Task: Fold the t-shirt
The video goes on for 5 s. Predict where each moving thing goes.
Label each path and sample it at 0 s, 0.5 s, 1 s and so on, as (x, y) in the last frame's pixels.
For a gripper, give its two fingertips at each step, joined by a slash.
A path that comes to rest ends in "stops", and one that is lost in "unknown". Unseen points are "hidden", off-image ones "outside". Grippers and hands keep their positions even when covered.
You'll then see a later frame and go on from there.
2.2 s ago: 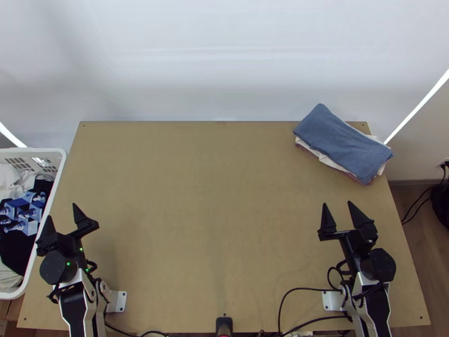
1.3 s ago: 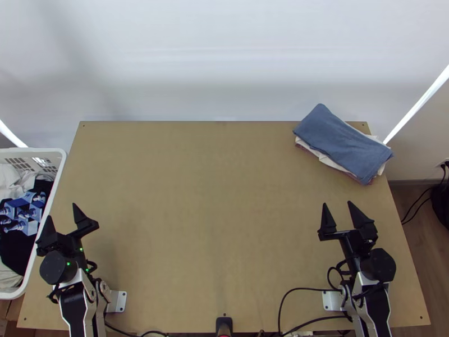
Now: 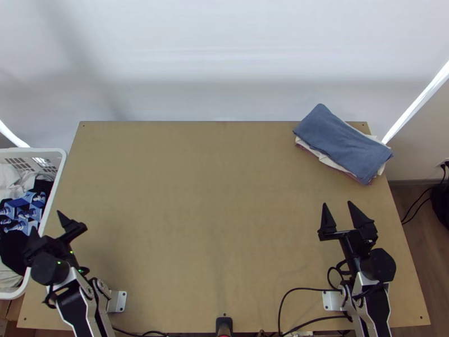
black printed t-shirt: (15, 228) (15, 228) (15, 228) (15, 228) (14, 224) (6, 203) (72, 184) (146, 173) (172, 186) (198, 198) (209, 203)
robot's left gripper: (46, 216)/(46, 216) outside outside outside outside outside outside (102, 135)/(140, 151) (191, 164)/(217, 185) (254, 183)/(254, 183) (234, 152)/(234, 152)

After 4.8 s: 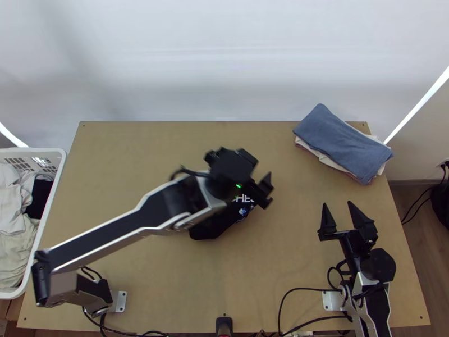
black printed t-shirt: (209, 203) (209, 203) (209, 203) (209, 203) (209, 200) (207, 193) (210, 201) (213, 213) (215, 223) stops
robot's left gripper: (259, 160)/(259, 160) (179, 130)/(179, 130) (164, 178)/(164, 178) (184, 195)/(184, 195) (194, 190)/(194, 190) (195, 164)/(195, 164) (210, 252)/(210, 252) (208, 200)/(208, 200) (145, 157)/(145, 157) (122, 171)/(122, 171) (118, 176)/(118, 176)
robot's right gripper: (337, 201)/(337, 201) (337, 201)/(337, 201) (337, 201)/(337, 201) (337, 201)/(337, 201) (337, 201)/(337, 201) (332, 202)/(332, 202) (333, 202)/(333, 202) (335, 202)/(335, 202) (338, 188)/(338, 188) (278, 188)/(278, 188) (214, 224)/(214, 224)

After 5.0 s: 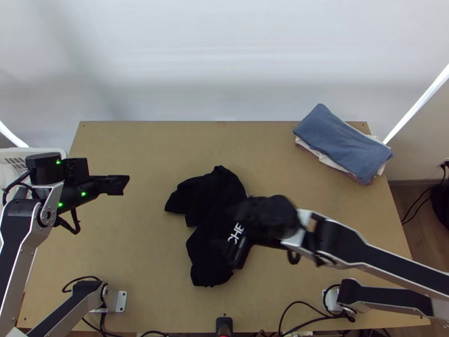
robot's right gripper: (214, 224)/(214, 224) (194, 246)/(194, 246) (192, 261)/(192, 261) (187, 259)/(187, 259) (197, 257)/(197, 257) (193, 241)/(193, 241) (198, 244)/(198, 244) (196, 254)/(196, 254) (200, 257)/(200, 257) stops

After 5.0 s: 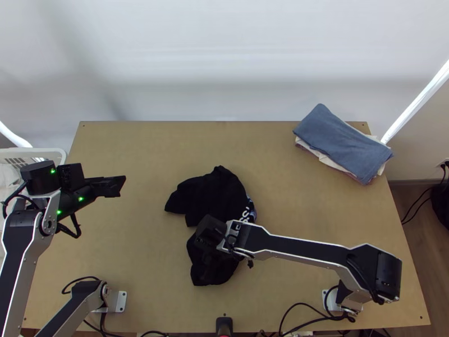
black printed t-shirt: (215, 223) (215, 220) (216, 206) (224, 195) (231, 185) (234, 181) (233, 175) (220, 151) (218, 129) (234, 155) (224, 183)
robot's left gripper: (115, 176)/(115, 176) (118, 176)/(118, 176) (142, 179)/(142, 179) (159, 187)/(159, 187) (176, 201)/(176, 201) (195, 205)/(195, 205) (194, 191)/(194, 191) (123, 123)/(128, 124) (66, 98)/(99, 99) (117, 169)/(144, 174) (157, 241)/(175, 260)
robot's right gripper: (200, 257)/(200, 257) (199, 227)/(199, 227) (222, 178)/(222, 178) (254, 137)/(254, 137) (277, 118)/(277, 118) (282, 116)/(282, 116) (293, 109)/(293, 109) (318, 88)/(318, 88) (358, 55)/(358, 55) (343, 86)/(343, 86) (329, 126)/(329, 126)

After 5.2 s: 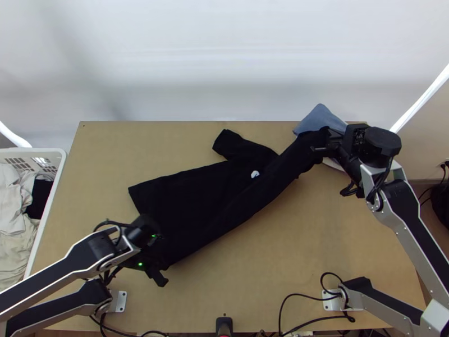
black printed t-shirt: (220, 194) (220, 196) (220, 198) (220, 198) (220, 198) (220, 198) (220, 187) (216, 165) (201, 129) (192, 94) (212, 91)
robot's left gripper: (162, 255)/(175, 273) (172, 260)/(172, 260) (174, 239)/(174, 239) (174, 236)/(174, 236) (172, 236)/(172, 236) (174, 236)/(174, 236) (172, 216)/(172, 216) (118, 142)/(118, 142) (56, 90)/(56, 90) (11, 49)/(11, 49) outside
robot's right gripper: (328, 126)/(328, 126) (328, 127)/(328, 127) (323, 131)/(323, 131) (325, 131)/(325, 131) (327, 132)/(327, 132) (327, 132)/(327, 132) (337, 130)/(337, 130) (355, 123)/(355, 123) (347, 80)/(347, 80) outside outside

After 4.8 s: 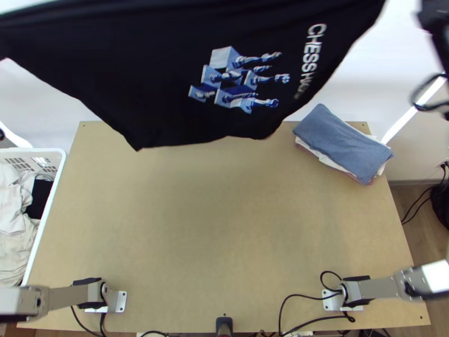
black printed t-shirt: (196, 63) (235, 132) (229, 199) (225, 235) (222, 224) (217, 208) (214, 194) (213, 191) (213, 194) stops
robot's left gripper: outside outside outside (84, 174)/(84, 174) (110, 161)/(110, 161) (107, 145)/(107, 145) (106, 128)/(106, 128) (95, 110)/(95, 110) (78, 99)/(78, 99) (82, 116)/(82, 116) (80, 120)/(80, 120)
robot's right gripper: outside outside (446, 126)/(446, 126) (343, 159)/(343, 159) (318, 148)/(318, 148) (303, 131)/(303, 131) (297, 107)/(297, 107) (309, 92)/(309, 92) (334, 131)/(334, 131) (318, 223)/(318, 223) (307, 234)/(307, 234)

